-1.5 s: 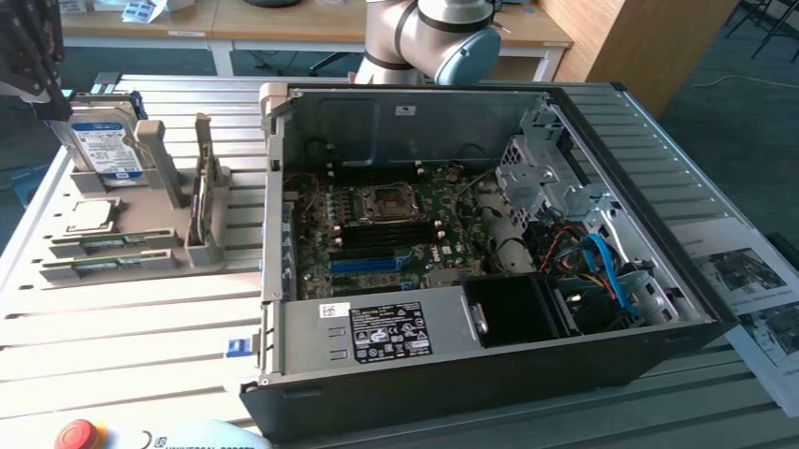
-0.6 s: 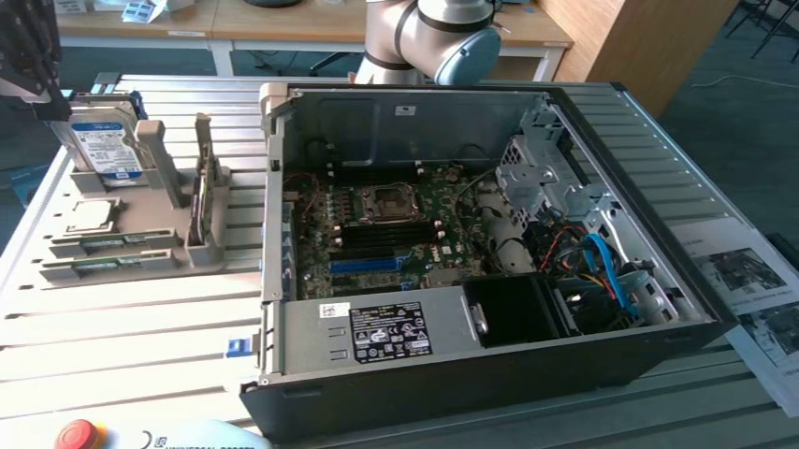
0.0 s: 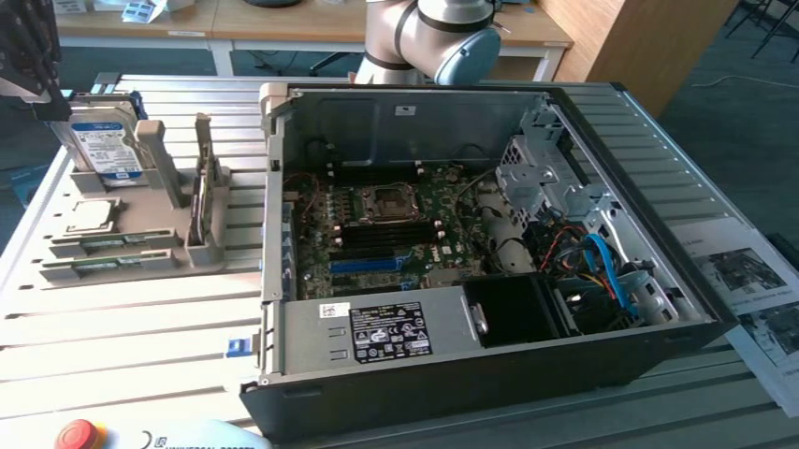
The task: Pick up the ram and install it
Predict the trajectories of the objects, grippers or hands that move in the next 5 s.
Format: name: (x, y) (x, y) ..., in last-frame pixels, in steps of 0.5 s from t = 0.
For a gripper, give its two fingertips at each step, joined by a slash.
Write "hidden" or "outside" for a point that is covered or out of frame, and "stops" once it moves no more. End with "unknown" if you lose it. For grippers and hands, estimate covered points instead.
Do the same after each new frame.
gripper: (59, 121)/(59, 121) (60, 121)/(60, 122) (60, 122)/(60, 122) (60, 122)/(60, 122) (60, 122)/(60, 122) (60, 122)/(60, 122) (62, 125)/(62, 125) (66, 132)/(66, 132) (70, 139)/(70, 139) (74, 146)/(74, 146) (78, 152)/(78, 153)

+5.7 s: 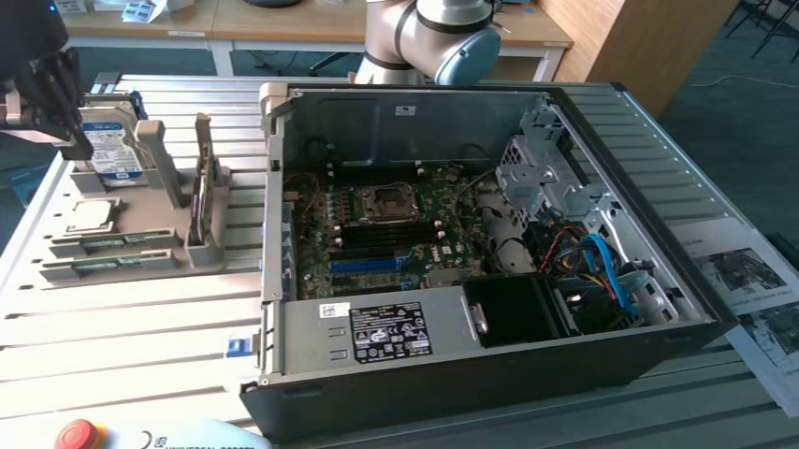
gripper: (82, 159)/(82, 159) (82, 159)/(82, 159) (83, 157)/(81, 162) (84, 155)/(80, 164) (85, 156)/(81, 165) (88, 162)/(85, 171) (92, 168)/(89, 177) (95, 174)/(92, 183) (95, 178)/(92, 187) (93, 181)/(90, 190) (92, 185)/(89, 195)

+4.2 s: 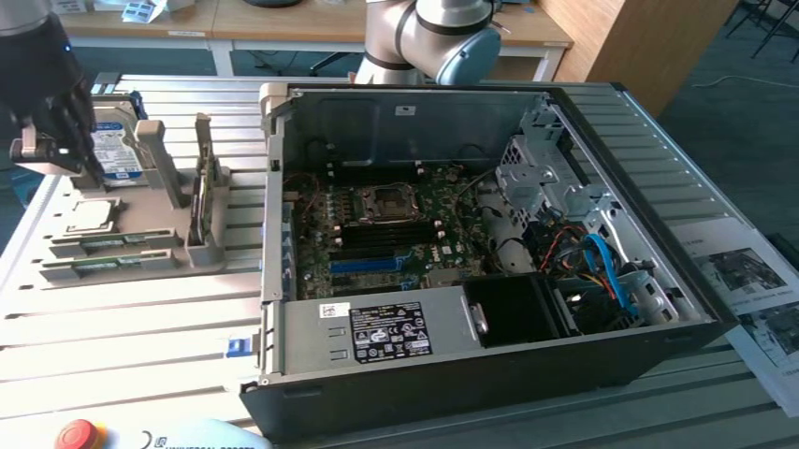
gripper: (94, 179)/(91, 188) (93, 183)/(90, 192) (92, 186)/(88, 195) (92, 186)/(89, 196) (94, 190)/(91, 199) (97, 195)/(94, 204) (100, 200)/(97, 209) (102, 204)/(100, 213) (105, 208)/(102, 217) stops

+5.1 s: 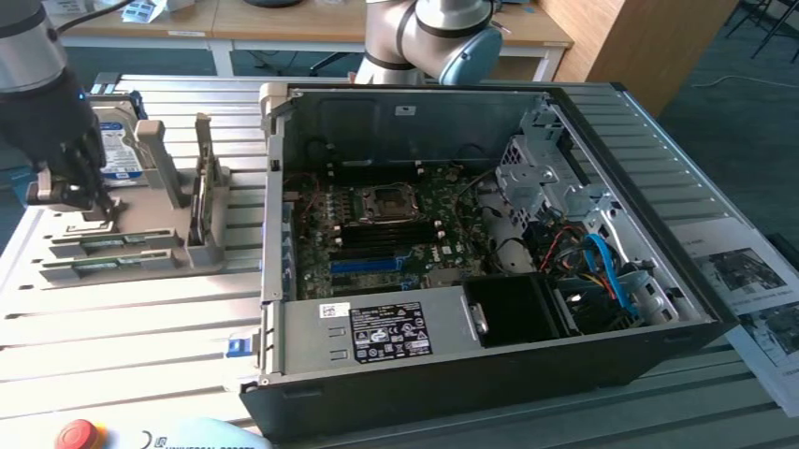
gripper: (104, 211)/(101, 221) (103, 212)/(100, 222) (105, 215)/(102, 224) (107, 219)/(104, 229) (109, 224)/(107, 233) (111, 228)/(109, 237) (113, 230)/(110, 239) (114, 230)/(112, 240) (121, 230)/(118, 239) stops

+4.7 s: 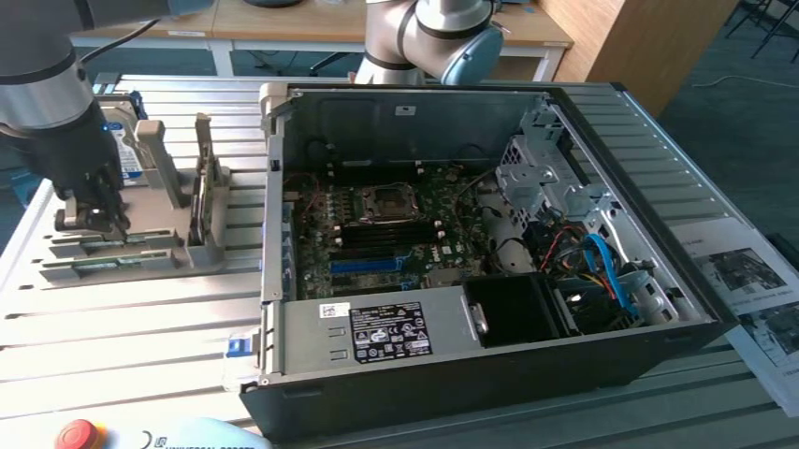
gripper: (121, 231)/(119, 240) (120, 235)/(117, 245) (119, 237)/(117, 247) (120, 240)/(118, 249) (123, 244)/(121, 253) (125, 247)/(123, 257) stops

